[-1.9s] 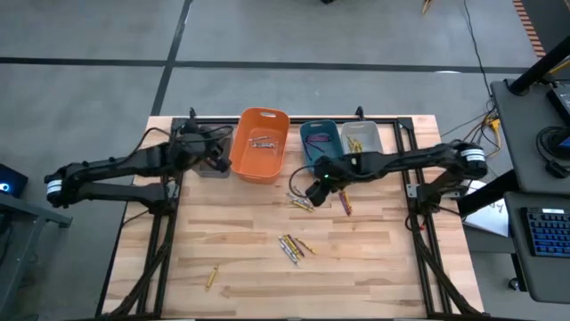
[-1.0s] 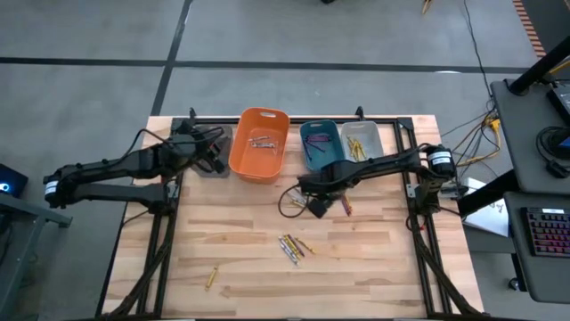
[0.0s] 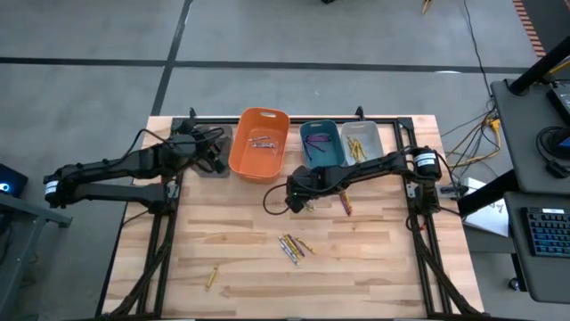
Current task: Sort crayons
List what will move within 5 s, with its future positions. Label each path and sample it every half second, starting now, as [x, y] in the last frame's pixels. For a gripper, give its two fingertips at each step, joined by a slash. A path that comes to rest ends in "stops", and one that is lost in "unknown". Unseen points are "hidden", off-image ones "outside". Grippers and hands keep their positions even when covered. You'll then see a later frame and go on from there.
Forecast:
robot's left gripper: [224, 133]/[227, 137] [224, 133]/[227, 137] [224, 133]/[227, 137] [224, 133]/[227, 137] [224, 133]/[227, 137] [224, 134]/[227, 137] [222, 134]/[225, 137] [216, 132]/[219, 135] [217, 132]/[220, 135] [217, 132]/[220, 135] [232, 159]/[234, 162]
robot's right gripper: [301, 191]/[304, 188] [299, 193]/[302, 189] [304, 194]/[307, 191] [309, 193]/[309, 192] [304, 194]/[304, 194] [281, 175]/[281, 175] [265, 132]/[265, 132] [263, 128]/[264, 127] [265, 128]/[265, 128] [265, 131]/[266, 125] [281, 146]/[282, 140]

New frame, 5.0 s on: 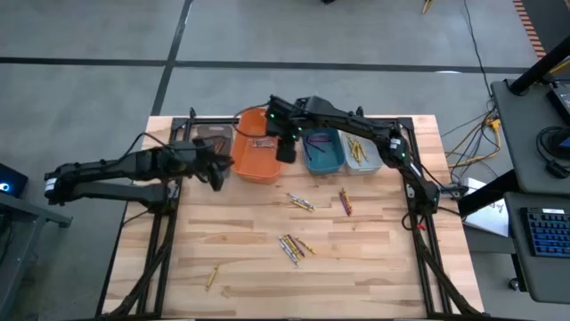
yellow crayon: [211, 278] hidden hidden hidden hidden hidden hidden hidden [261, 219] [267, 214] [269, 200]
robot's left gripper: [232, 159]/[234, 162] [235, 221]/[236, 223] [217, 272]/[219, 273] [210, 272]/[212, 274] [210, 271]/[216, 275] [215, 273]/[216, 273] [226, 256]/[226, 256] [247, 230]/[247, 230] [260, 215]/[260, 215] [266, 215]/[266, 215] [269, 199]/[269, 199]
robot's right gripper: [281, 146]/[282, 140] [300, 175]/[300, 169] [310, 202]/[308, 195] [316, 221]/[315, 215] [322, 232]/[320, 225] [322, 243]/[320, 237] [315, 256]/[313, 250] [301, 262]/[299, 256] [283, 260]/[281, 253] [284, 240]/[282, 233] [279, 203]/[279, 196]

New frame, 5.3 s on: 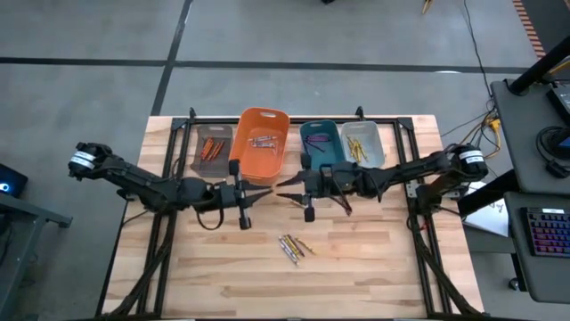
yellow crayon: [272, 188] [277, 184] [281, 182] [281, 179] hidden hidden [369, 142] hidden hidden [369, 142] [369, 142]
robot's left gripper: [273, 189]/[273, 189] [279, 184]/[279, 184] [281, 183]/[282, 185] [271, 171]/[273, 178] [267, 168]/[269, 175] [267, 169]/[270, 176] [268, 172]/[271, 179] [268, 176]/[270, 183] [268, 175]/[270, 183] [263, 168]/[266, 176] [257, 166]/[259, 173]
robot's right gripper: [277, 193]/[277, 186] [276, 192]/[276, 181] [276, 187]/[276, 185] [291, 157]/[291, 156] [362, 136]/[362, 135] [371, 141]/[372, 140] [365, 138]/[369, 136] [344, 139]/[347, 138] [320, 174]/[322, 171] [297, 192]/[299, 190] [295, 196]/[296, 194]

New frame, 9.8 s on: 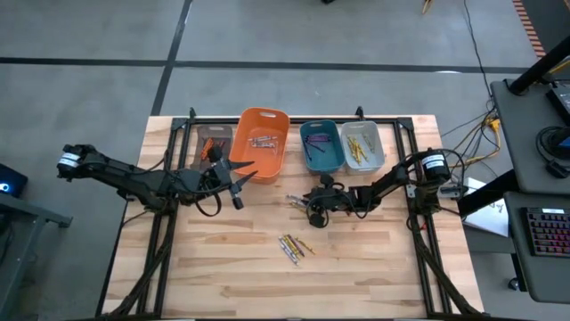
silver crayon: [297, 199] [297, 195] [297, 180] [272, 139] hidden hidden hidden [268, 154] stops
robot's left gripper: [255, 163]/[257, 170] [254, 162]/[257, 169] [243, 155]/[247, 162] [235, 152]/[238, 160] [232, 152]/[236, 159] [233, 153]/[237, 160] [235, 154]/[238, 161] [237, 156]/[240, 163] [250, 175]/[252, 182] [259, 188]/[260, 195] [260, 189]/[261, 197]
robot's right gripper: [302, 199]/[303, 196] [303, 196]/[303, 195] [297, 179]/[297, 179] [279, 141]/[279, 141] [267, 139]/[267, 138] [263, 141]/[263, 141] [264, 143]/[265, 141] [274, 143]/[275, 140] [311, 176]/[312, 172] [336, 204]/[338, 201] [352, 203]/[354, 201]

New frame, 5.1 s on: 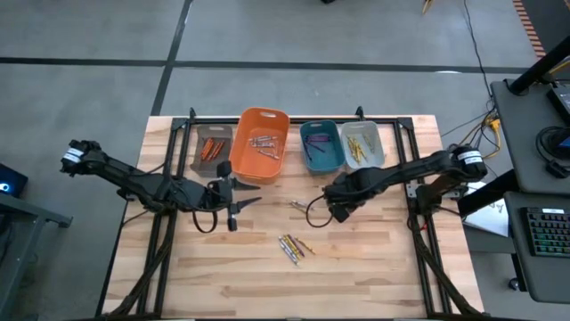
yellow crayon: hidden hidden [346, 199] hidden hidden hidden hidden hidden hidden hidden [358, 154]
robot's left gripper: [260, 189]/[261, 197] [260, 187]/[261, 195] [256, 174]/[259, 182] stops
robot's right gripper: [350, 202]/[353, 200] [348, 196]/[351, 194] [350, 196]/[354, 194] [346, 199]/[350, 196] [346, 200]/[350, 197] [347, 199]/[351, 197] [346, 196]/[351, 194] [347, 198]/[351, 195] [350, 198]/[352, 197] [347, 187]/[347, 187] [353, 141]/[353, 141]

